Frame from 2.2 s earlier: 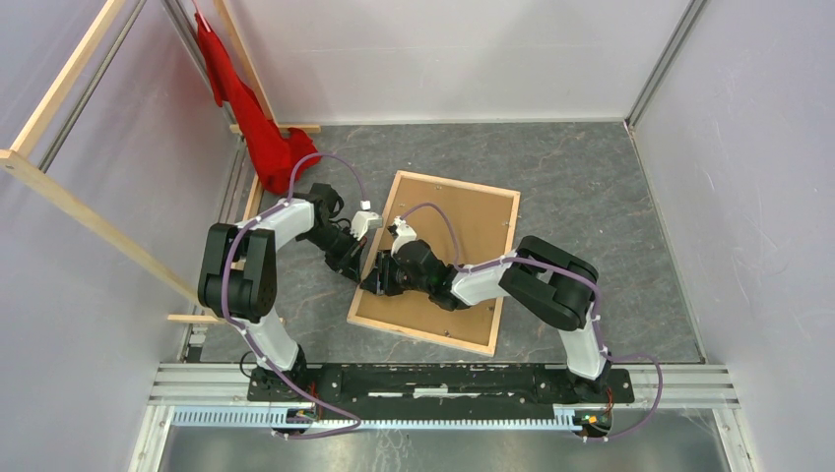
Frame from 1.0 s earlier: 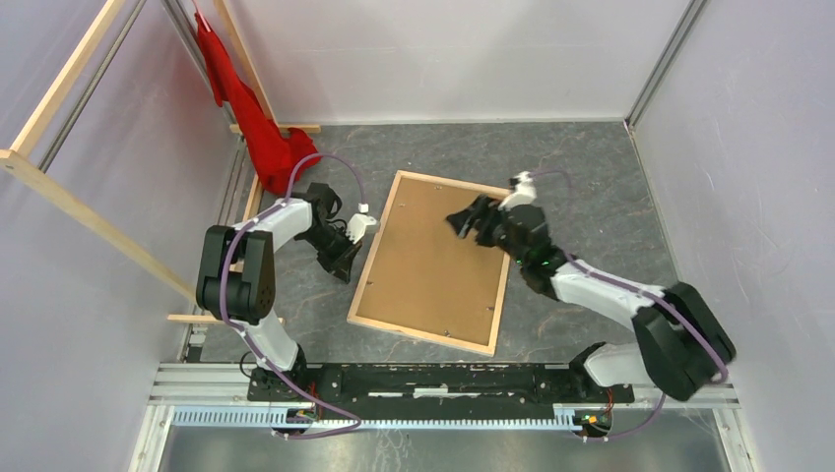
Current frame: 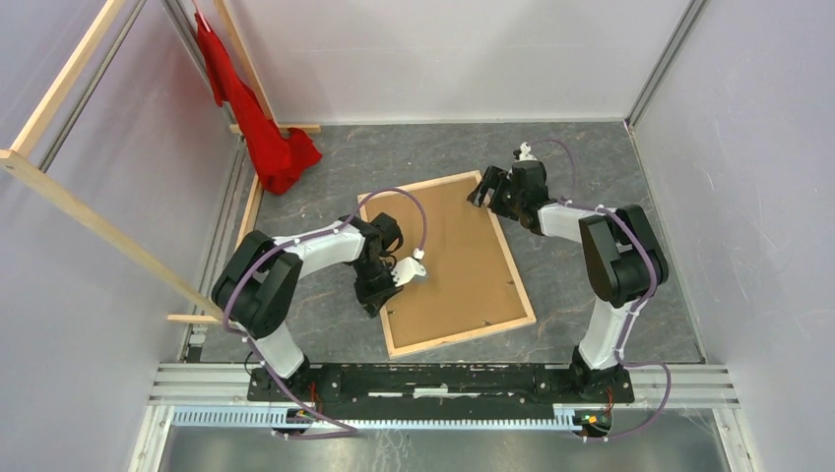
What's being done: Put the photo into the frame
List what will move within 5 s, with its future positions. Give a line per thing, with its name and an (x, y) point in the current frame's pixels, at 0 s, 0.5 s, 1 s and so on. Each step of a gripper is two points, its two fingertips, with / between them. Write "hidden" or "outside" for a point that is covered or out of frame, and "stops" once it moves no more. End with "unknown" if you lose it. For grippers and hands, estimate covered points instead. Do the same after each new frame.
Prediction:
robot's left gripper: (375, 314)/(375, 315) (345, 239)/(352, 246) (350, 221)/(355, 223) (371, 224)/(375, 226) (378, 224)/(380, 226) stops
robot's right gripper: (469, 198)/(493, 207) (491, 216)/(515, 225) (439, 202)/(457, 203) (401, 212)/(417, 211) (392, 207)/(402, 205) (393, 212)/(399, 211) (390, 216)/(395, 215) (392, 220)/(397, 219) stops

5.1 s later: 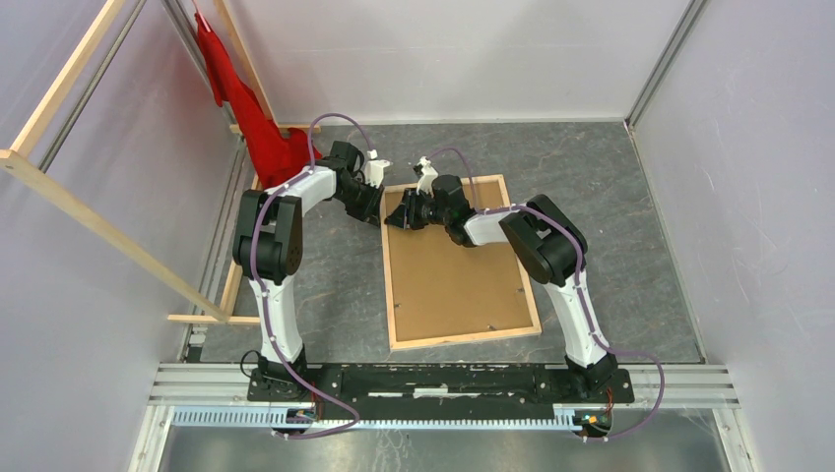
robot's left gripper: (379, 225)/(380, 226) (372, 237)/(375, 239) (373, 285)/(376, 288) (388, 301)/(390, 306) (406, 327)/(408, 341) (356, 212)/(363, 217) (348, 224)/(349, 225) (350, 234)/(351, 234) stops
robot's right gripper: (386, 221)/(391, 220) (419, 208)/(439, 208) (502, 200)/(529, 209) (453, 187)/(480, 190) (420, 189)/(445, 188) (439, 185)/(466, 186) (405, 228)/(418, 228) (373, 230)/(383, 230) (368, 228)/(377, 229) stops

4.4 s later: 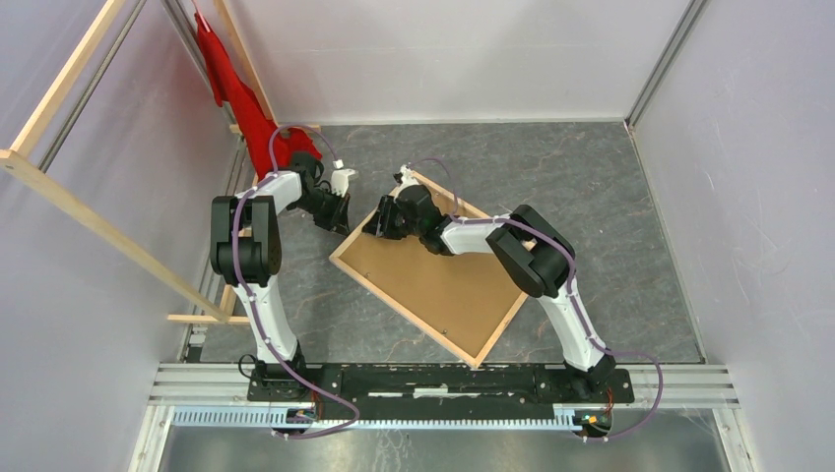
wooden picture frame with photo: (442, 262) (442, 262) (442, 262) (442, 262) (444, 263) (446, 263) (446, 263) (437, 261) (426, 258) (414, 255) (403, 243)
robot's left gripper: (350, 236)/(351, 236) (351, 236)/(351, 236) (351, 236)/(351, 236) (351, 236)/(351, 236) (340, 231)/(351, 237) (325, 229)/(345, 247) (321, 249)/(341, 272) (324, 254)/(333, 293) (332, 243)/(329, 278) (333, 247)/(331, 254) (331, 239)/(330, 245)
robot's right gripper: (365, 229)/(373, 229) (364, 228)/(371, 229) (362, 228)/(369, 229) (361, 228)/(367, 229) (375, 234)/(396, 228) (402, 318)/(417, 303) (413, 322)/(419, 314) (399, 306)/(400, 305) (384, 292)/(385, 291) (381, 290)/(391, 280) (390, 300)/(412, 263)

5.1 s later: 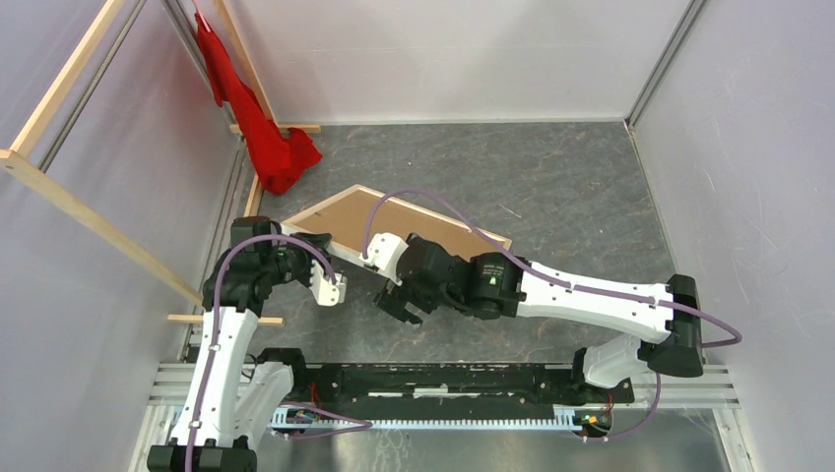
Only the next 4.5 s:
wooden picture frame with photo: (401, 239) (401, 237) (401, 218) (440, 185) (468, 187) (457, 217) (446, 235) stops
robot's left gripper: (330, 238)/(329, 244) (330, 237)/(329, 243) (323, 197)/(331, 237) (308, 154)/(334, 193) (314, 198)/(341, 223) (322, 216)/(347, 238) (324, 234)/(350, 252) (315, 226)/(345, 235) (305, 235)/(337, 240) (303, 219)/(336, 224)
robot's right gripper: (398, 307)/(419, 268) (416, 284)/(426, 261) (413, 262)/(418, 252) (456, 168)/(464, 164) (515, 151)/(522, 152) (514, 217)/(519, 220) (493, 254)/(515, 262) (540, 237)/(575, 243) (586, 243)/(623, 257) (570, 232)/(609, 237)

